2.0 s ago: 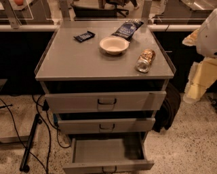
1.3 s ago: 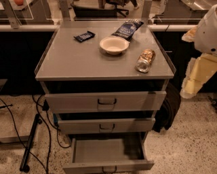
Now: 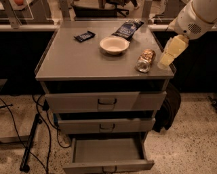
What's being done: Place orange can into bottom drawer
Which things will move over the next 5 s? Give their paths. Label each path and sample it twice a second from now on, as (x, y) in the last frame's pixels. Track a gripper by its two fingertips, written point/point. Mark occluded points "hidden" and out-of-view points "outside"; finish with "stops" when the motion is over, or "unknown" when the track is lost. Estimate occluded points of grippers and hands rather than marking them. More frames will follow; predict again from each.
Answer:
robot gripper with yellow fingers: (162, 67)/(169, 26) (156, 65)/(165, 27) (152, 64)/(161, 29) (149, 64)/(159, 32) (147, 66)/(157, 36) (145, 68)/(155, 40) (143, 70)/(153, 42) (141, 72)/(151, 45) (141, 74)/(151, 47) (142, 73)/(151, 47) (142, 72)/(150, 48)

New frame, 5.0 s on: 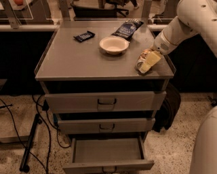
orange can: (145, 60) (145, 59) (145, 59) (147, 59) (151, 58) (159, 63) (158, 64) (162, 71) (164, 89) (165, 105) (163, 110)
robot gripper with yellow fingers: (142, 72)/(150, 48) (142, 70)/(148, 50) (142, 70)/(148, 51) (143, 70)/(149, 50) (148, 70)/(154, 48) (157, 76)/(160, 51) (157, 77)/(159, 52) (162, 86)/(162, 57) (166, 105)/(161, 73) (168, 123)/(159, 89) (165, 127)/(157, 94)

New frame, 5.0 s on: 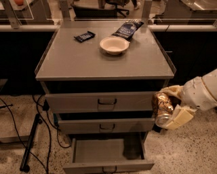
orange can: (163, 110) (154, 121) (148, 127) (145, 135) (142, 141) (140, 146) (139, 147) (137, 149) (133, 150) (128, 152) (127, 153)
robot gripper with yellow fingers: (165, 127)/(157, 94) (158, 139)/(150, 106) (151, 145)/(145, 113) (148, 152)/(143, 121) (145, 157)/(140, 128) (142, 160)/(139, 132) (141, 162)/(138, 134) (138, 162)/(136, 136) (134, 163)/(133, 139) (129, 164)/(130, 141) (127, 164)/(128, 142)

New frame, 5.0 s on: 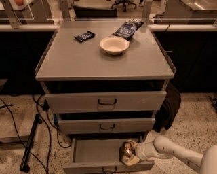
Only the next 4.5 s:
orange can: (127, 153) (125, 151) (123, 148) (122, 146) (121, 145) (119, 145) stops
robot gripper with yellow fingers: (127, 164)/(128, 142) (125, 162)/(127, 140) (123, 160)/(125, 138) (121, 157)/(124, 137) (120, 155)/(123, 135) (119, 154)/(122, 135) stops

